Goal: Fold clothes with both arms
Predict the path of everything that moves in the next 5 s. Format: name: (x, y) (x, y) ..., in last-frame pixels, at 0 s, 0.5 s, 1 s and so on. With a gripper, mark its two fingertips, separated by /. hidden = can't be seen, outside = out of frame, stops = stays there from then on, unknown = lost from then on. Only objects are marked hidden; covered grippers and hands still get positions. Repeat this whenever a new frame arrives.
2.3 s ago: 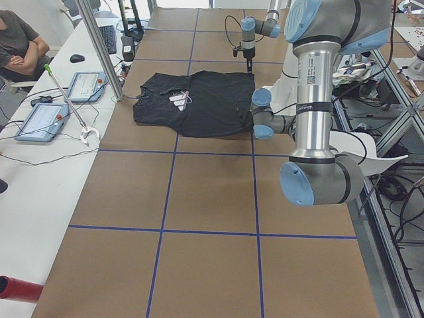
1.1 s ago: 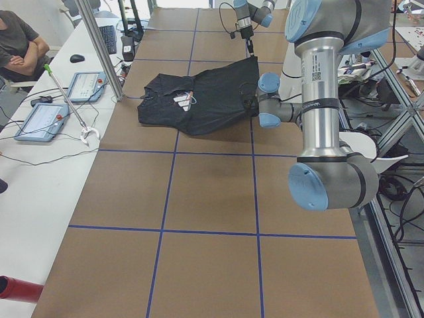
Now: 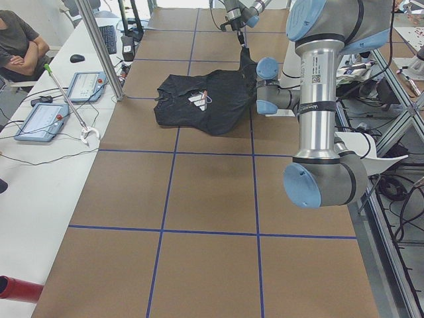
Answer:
black t-shirt: (208, 99) (202, 99) (196, 99) (192, 99) (190, 99) (188, 99) stops
robot's left gripper: (268, 88)/(268, 87) (240, 74)/(240, 74) (212, 83)/(212, 82) (193, 104)/(193, 104) (180, 116)/(180, 116) (173, 124)/(173, 123) (169, 119)/(169, 119) (166, 116)/(166, 116) (165, 118)/(165, 117) (163, 121)/(163, 121) (162, 124)/(162, 124)
robot's right gripper: (247, 50)/(247, 50) (223, 48)/(223, 48) (206, 46)/(206, 46) (188, 51)/(188, 51) (177, 55)/(177, 55) (172, 58)/(173, 58) (170, 58)/(170, 58) (168, 58)/(168, 58) stops

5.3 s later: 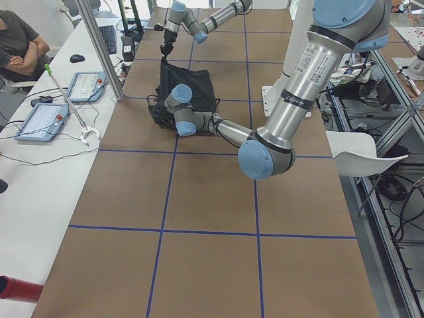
black t-shirt: (186, 99) (186, 101) (186, 102) (186, 103) (186, 103) (186, 103) (186, 103) (186, 103) (191, 102) (199, 99) (207, 96)
robot's left gripper: (161, 120)/(161, 120) (162, 116)/(159, 112) (164, 118)/(157, 103) (164, 115)/(157, 99) (165, 109)/(158, 93) stops
robot's right gripper: (164, 60)/(164, 60) (163, 60)/(164, 60) (164, 58)/(170, 58) (178, 59)/(184, 58) (195, 68)/(201, 65) (201, 73)/(206, 69) (202, 72)/(207, 68) (203, 74)/(208, 70) (205, 74)/(206, 73) (210, 70)/(211, 70) (229, 63)/(229, 63)

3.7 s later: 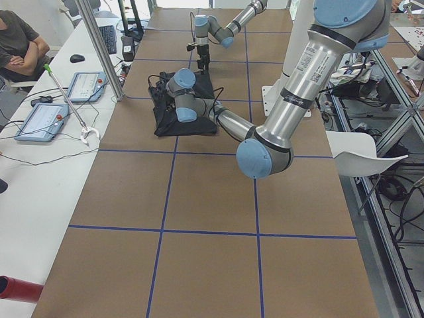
black t-shirt: (186, 103) (194, 101) (202, 98) (210, 95) (215, 95) (220, 96) (224, 96) stops
robot's left gripper: (165, 108)/(158, 92) (165, 108)/(158, 92) (164, 108)/(157, 92) (164, 108)/(157, 92) (164, 108)/(157, 92) (164, 108)/(157, 92) (167, 110)/(160, 94) (183, 122)/(177, 107) (200, 132)/(194, 118) (206, 134)/(200, 121) (211, 134)/(206, 122)
robot's right gripper: (204, 74)/(207, 71) (206, 73)/(207, 73) (217, 66)/(217, 66) (241, 65)/(241, 65) (259, 69)/(259, 69) (265, 70)/(265, 70) (262, 69)/(262, 68) (240, 60)/(242, 59) (231, 58)/(233, 58) (228, 57)/(230, 57) (226, 56)/(229, 56)

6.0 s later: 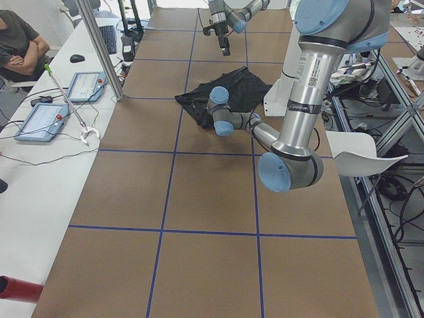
black t-shirt: (224, 96) (218, 99) (212, 101) (205, 102) (199, 103) (193, 105) (190, 106) stops
robot's left gripper: (209, 124)/(209, 124) (199, 128)/(199, 127) (174, 128)/(174, 128) (155, 112)/(155, 112) (149, 102)/(149, 102) (146, 103)/(146, 103) (142, 103)/(142, 103) (139, 104)/(137, 95) (140, 110)/(137, 95) (144, 115)/(142, 99) (147, 117)/(145, 101)
robot's right gripper: (226, 56)/(229, 56) (226, 56)/(229, 56) (224, 55)/(227, 55) (223, 55)/(226, 55) (221, 54)/(224, 54) (219, 55)/(222, 55) (219, 56)/(222, 56) (219, 58)/(222, 58) (222, 68)/(225, 67) (227, 79)/(227, 74) (234, 87)/(232, 79)

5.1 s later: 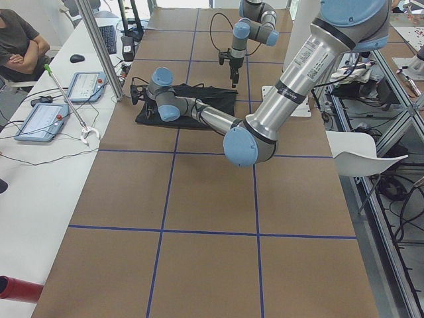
robot's right gripper: (234, 87)/(232, 79) (232, 91)/(229, 83) (231, 94)/(229, 87) (231, 94)/(229, 88) (230, 91)/(230, 90) (230, 88)/(230, 88) (236, 82)/(236, 82) (238, 80)/(238, 80) (233, 81)/(231, 73) (220, 88)/(218, 79) (210, 94)/(208, 88)

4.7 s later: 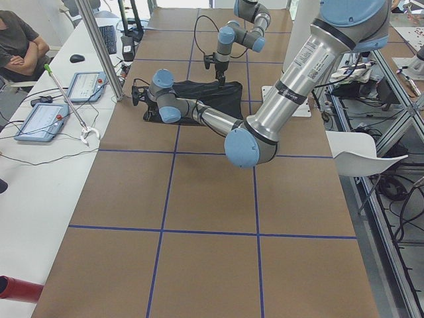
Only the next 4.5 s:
black t-shirt: (195, 103) (195, 103) (195, 103) (195, 103) (195, 103) (197, 101) (201, 97) stops
robot's left gripper: (149, 120)/(149, 105) (150, 122)/(149, 106) (150, 121)/(149, 105) (149, 121)/(149, 105) (150, 120)/(149, 105) (150, 120)/(149, 105) (150, 122)/(149, 106) (150, 122)/(150, 106) (152, 116)/(152, 100) (152, 111)/(153, 94)
robot's right gripper: (215, 92)/(213, 83) (209, 95)/(207, 91) (208, 97)/(206, 93) (207, 96)/(207, 96) (202, 90)/(202, 90) (210, 78)/(210, 78) (215, 73)/(215, 72) (213, 72)/(211, 68) (204, 75)/(202, 67) (194, 80)/(192, 72)

